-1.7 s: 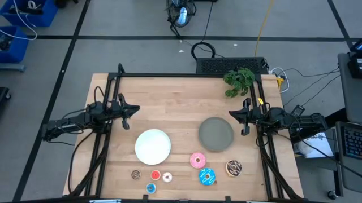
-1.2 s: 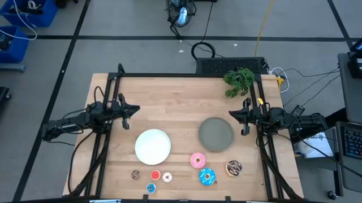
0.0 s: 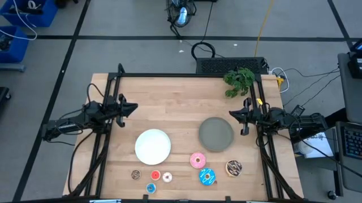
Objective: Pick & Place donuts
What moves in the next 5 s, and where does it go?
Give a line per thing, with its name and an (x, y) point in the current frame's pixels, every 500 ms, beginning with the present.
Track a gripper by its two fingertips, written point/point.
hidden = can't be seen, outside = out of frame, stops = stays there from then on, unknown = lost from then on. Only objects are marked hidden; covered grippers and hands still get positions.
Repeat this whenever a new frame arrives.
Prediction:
robot's left gripper: (139, 104)/(138, 105) (140, 106)/(140, 107) (140, 118)/(139, 119) (140, 120)/(140, 122) (139, 143)/(140, 144) (134, 166)/(134, 169) (132, 167)/(134, 178) (140, 163)/(141, 176) (138, 167)/(139, 179) stops

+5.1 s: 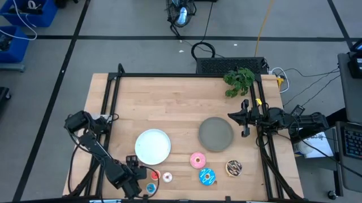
small chocolate donut: hidden hidden hidden hidden (132, 158) (132, 158) (131, 156) (136, 150) (144, 134) hidden hidden
robot's left gripper: (138, 168)/(137, 181) (137, 170)/(137, 181) (138, 171)/(137, 179) (136, 168)/(136, 177) (135, 159)/(135, 168) (134, 157)/(134, 165) (133, 155)/(134, 164) (137, 149)/(137, 157) (146, 129)/(147, 137) (146, 121)/(148, 129) (146, 122)/(148, 130)

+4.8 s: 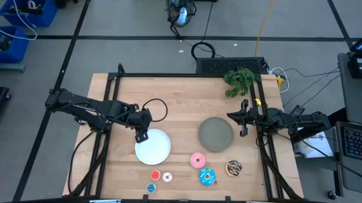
robot's left gripper: (146, 122)/(148, 129) (147, 119)/(150, 127) (152, 132)/(152, 141) (153, 136)/(153, 144) (154, 136)/(154, 144) (154, 135)/(154, 143) (155, 132)/(155, 144) (158, 133)/(159, 145) (156, 141)/(156, 144) (157, 142)/(157, 143) (160, 160)/(160, 160)

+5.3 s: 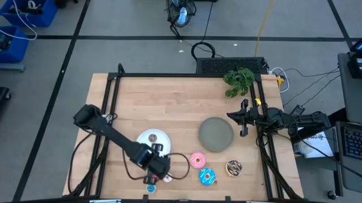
coiled black cable: (203, 52) (203, 52) (203, 52) (203, 52) (203, 52) (203, 52) (205, 52) (210, 49) stops
robot's left gripper: (160, 167)/(160, 167) (171, 169)/(171, 169) (175, 169)/(173, 176) (173, 169)/(168, 182) (173, 172)/(168, 185) (173, 172)/(167, 185) (170, 172)/(166, 184) (167, 171)/(163, 183) (167, 171)/(163, 182) (168, 172)/(166, 179) (168, 163)/(166, 173)

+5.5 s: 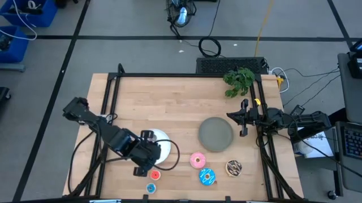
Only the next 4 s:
robot's left gripper: (156, 152)/(154, 159) (148, 143)/(147, 154) (149, 141)/(148, 150) (151, 143)/(150, 150) (148, 145)/(147, 152) (147, 146)/(147, 153) (148, 144)/(148, 155) (151, 145)/(150, 158) (154, 159)/(154, 163)

